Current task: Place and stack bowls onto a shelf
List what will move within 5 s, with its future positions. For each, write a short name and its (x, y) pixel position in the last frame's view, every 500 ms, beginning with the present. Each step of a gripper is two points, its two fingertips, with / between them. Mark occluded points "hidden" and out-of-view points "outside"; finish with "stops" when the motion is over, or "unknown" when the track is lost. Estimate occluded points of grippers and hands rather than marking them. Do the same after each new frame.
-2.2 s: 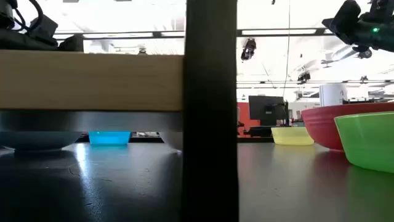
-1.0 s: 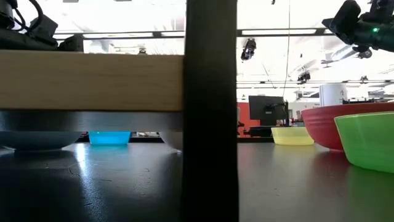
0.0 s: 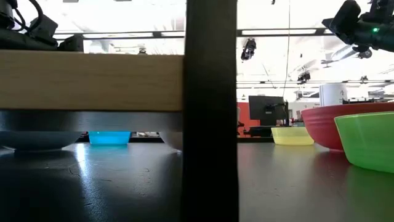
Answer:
left gripper: (86, 57)/(84, 57) (86, 57)/(84, 57) (86, 57)/(84, 57) (86, 57)/(84, 57) (86, 57)/(84, 57) (86, 57)/(84, 57) (87, 58)/(87, 60) (92, 67)/(96, 71) (99, 88)/(106, 89) (103, 109)/(109, 109) (110, 132)/(113, 130)

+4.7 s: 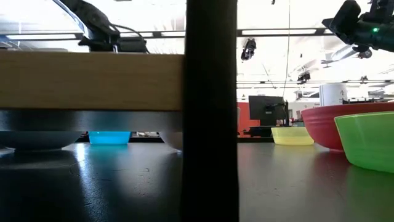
blue plastic bowl: (110, 136) (108, 136) (117, 107) (125, 79) (132, 57) hidden hidden hidden hidden hidden hidden
left gripper: (106, 117)/(112, 117) (112, 141)/(114, 139) (124, 112)/(125, 110) (136, 84)/(135, 81) (145, 60)/(144, 57) outside outside outside outside outside (100, 69)/(103, 69)

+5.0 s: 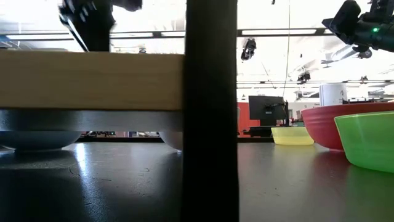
left gripper: (100, 69)/(103, 69) (113, 83)/(118, 83) (126, 86)/(132, 86) (130, 91)/(137, 91) (133, 96)/(141, 96) (131, 98)/(139, 98) (128, 99)/(136, 99) (125, 99)/(133, 99) (117, 102)/(125, 102) (114, 103)/(122, 103) (113, 103)/(121, 103)
right gripper: (323, 22)/(322, 23) (323, 22)/(322, 23) (323, 20)/(323, 22) (315, 23)/(314, 28) (307, 27)/(306, 33) (287, 41)/(288, 45) (265, 58)/(267, 60) (239, 72)/(243, 73) (219, 97)/(224, 97) (214, 127)/(219, 126) (209, 138)/(212, 137)

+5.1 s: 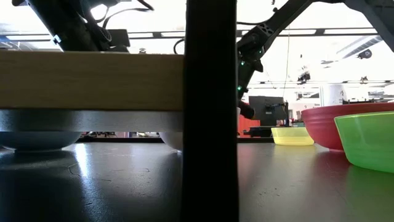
pink plastic bowl: hidden hidden (253, 38) (254, 13) (246, 1) (242, 0) (238, 0) (189, 4) (124, 10) hidden hidden
left gripper: (113, 103)/(121, 103) (130, 76)/(138, 76) (189, 19)/(195, 17) outside outside outside outside outside outside outside outside
right gripper: (209, 139)/(211, 138) (219, 90)/(220, 89) (244, 32)/(245, 34) outside outside outside outside outside outside outside (337, 19)/(316, 12)

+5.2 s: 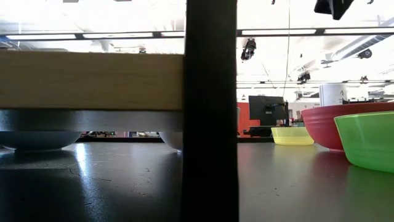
yellow plastic bowl: (294, 136) (294, 136) (294, 136) (294, 136) (294, 136) (294, 136) (294, 136) (294, 136) (294, 136) (287, 111) (277, 74)
right gripper: (337, 19)/(316, 12) (338, 21)/(319, 12) (332, 28)/(315, 14) (329, 30)/(313, 15) (331, 33)/(316, 16) (332, 47)/(324, 37) (315, 77)/(308, 73) (300, 116)/(292, 114) (297, 139)/(294, 136) (288, 115)/(287, 114) (275, 69)/(275, 72)

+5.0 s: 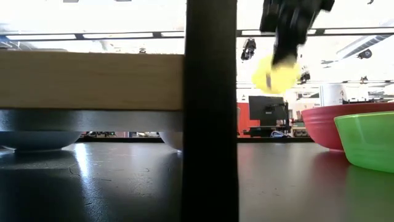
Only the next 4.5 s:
yellow plastic bowl: (277, 74) (284, 6) hidden hidden hidden hidden hidden hidden (232, 1) (140, 2)
right gripper: (275, 69)/(275, 72) (287, 15)/(285, 14) outside outside outside outside outside outside outside outside

